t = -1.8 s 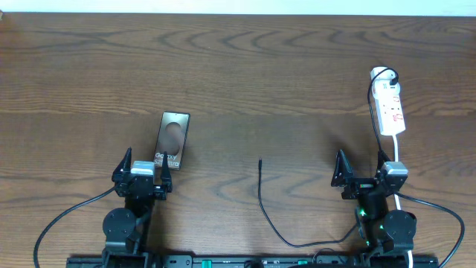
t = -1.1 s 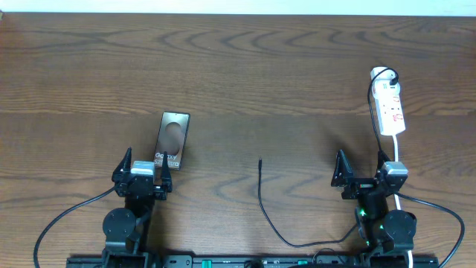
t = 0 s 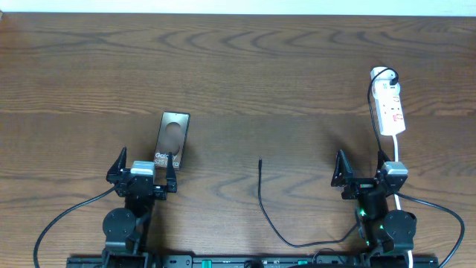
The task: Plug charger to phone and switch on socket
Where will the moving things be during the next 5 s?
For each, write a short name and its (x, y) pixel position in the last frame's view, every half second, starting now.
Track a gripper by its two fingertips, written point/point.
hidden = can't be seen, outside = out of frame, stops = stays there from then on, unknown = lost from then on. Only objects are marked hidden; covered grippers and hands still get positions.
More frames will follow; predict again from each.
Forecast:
robot's left gripper: (130, 150)/(170, 154) (130, 150)/(170, 154) (118, 142)/(163, 145) (108, 107)/(157, 113) (121, 86)/(165, 92) (141, 109)/(177, 113) (145, 112)/(180, 117) (153, 117)/(186, 120) (155, 128)/(188, 131) (157, 137)/(188, 140) (157, 134)/(189, 137)

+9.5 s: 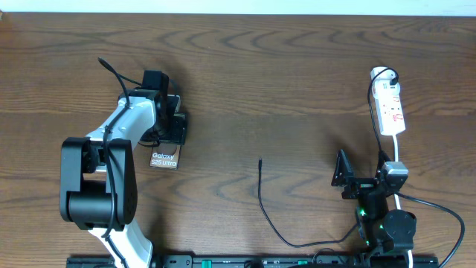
Galaxy smartphone: (169, 140) (169, 140) (169, 140) (169, 141) (169, 135) (180, 134) (204, 129) (210, 116) (216, 103) (214, 103) (211, 102)
robot's left gripper: (160, 137)/(183, 140) (160, 137)/(183, 140) (160, 137)/(183, 140) (160, 138)/(183, 140) (158, 130)/(182, 131) (171, 133)/(194, 131) (199, 129)/(216, 119) (223, 117)/(229, 94) (214, 114)/(214, 86) (213, 113)/(213, 85) (209, 111)/(208, 83)

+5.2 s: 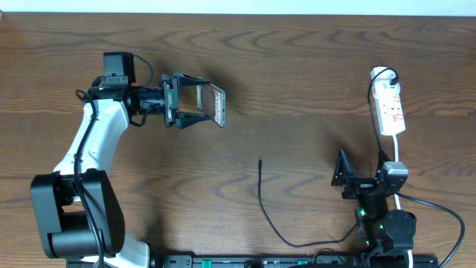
Galaxy smartphone: (210, 102) (210, 102) (210, 102) (210, 102) (209, 103) (216, 107) (225, 111) (230, 113) (235, 116) stops
robot's left gripper: (209, 111)/(208, 83) (209, 111)/(208, 83) (209, 111)/(208, 83) (208, 111)/(208, 83) (206, 112)/(206, 84) (218, 118)/(222, 91) (222, 120)/(226, 93) (225, 122)/(231, 96) (230, 125)/(237, 99) (230, 125)/(237, 99) (232, 126)/(240, 101)
robot's right gripper: (341, 152)/(378, 152) (340, 151)/(374, 153) (320, 161)/(350, 159) (283, 121)/(306, 117) (238, 122)/(254, 111) (223, 130)/(243, 117) (229, 122)/(249, 115) (227, 122)/(247, 117) (229, 122)/(245, 120) (231, 122)/(243, 121) (234, 122)/(240, 121)

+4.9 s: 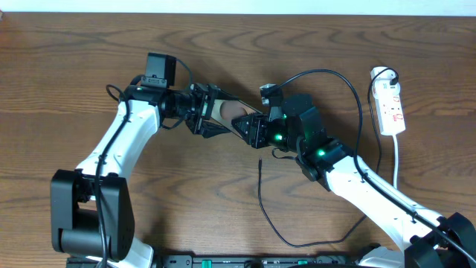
Galaxy smartphone: (237, 117) (239, 119) (239, 119) (239, 119) (247, 120) (271, 103) (259, 84) (238, 79) (220, 82) (214, 80) (215, 78)
robot's left gripper: (231, 125)/(238, 100) (233, 127)/(240, 101) (233, 127)/(240, 101) (232, 127)/(241, 100) (227, 126)/(236, 94) (194, 107)/(198, 79) (158, 106)/(156, 85) (159, 105)/(156, 87) (159, 85)/(163, 69) (191, 75)/(198, 51) (194, 69)/(199, 45)
robot's right gripper: (233, 122)/(240, 121) (236, 121)/(240, 121) (238, 121)/(240, 121) (240, 121)/(240, 121) (244, 122)/(244, 122) (278, 107)/(278, 107) (268, 82)/(268, 82) (226, 88)/(226, 88) (220, 89)/(220, 90) (223, 82)/(223, 82) (215, 85)/(215, 85)

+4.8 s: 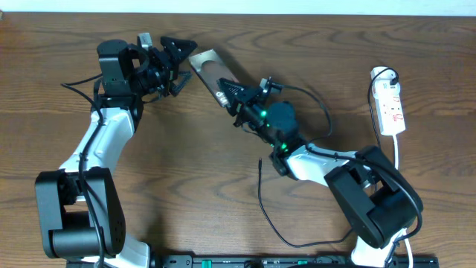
Galaxy smartphone: (216, 77) (213, 79) (211, 81) (208, 83) stops
robot's left gripper: (190, 69)/(195, 44) (196, 68)/(201, 47) (197, 66)/(201, 52) (203, 66)/(205, 58) (205, 66)/(207, 59) (203, 66)/(204, 61) (202, 65)/(204, 61) (202, 65)/(203, 61) (197, 64)/(198, 60) stops
robot's right gripper: (220, 82)/(220, 82) (215, 84)/(215, 84) (212, 84)/(212, 85) (208, 87)/(208, 87) (208, 87)/(208, 88) (208, 87)/(208, 87) (208, 87)/(208, 87) (208, 88)/(207, 88) (206, 89)/(206, 89) (206, 89)/(206, 90) (206, 79)/(200, 104)

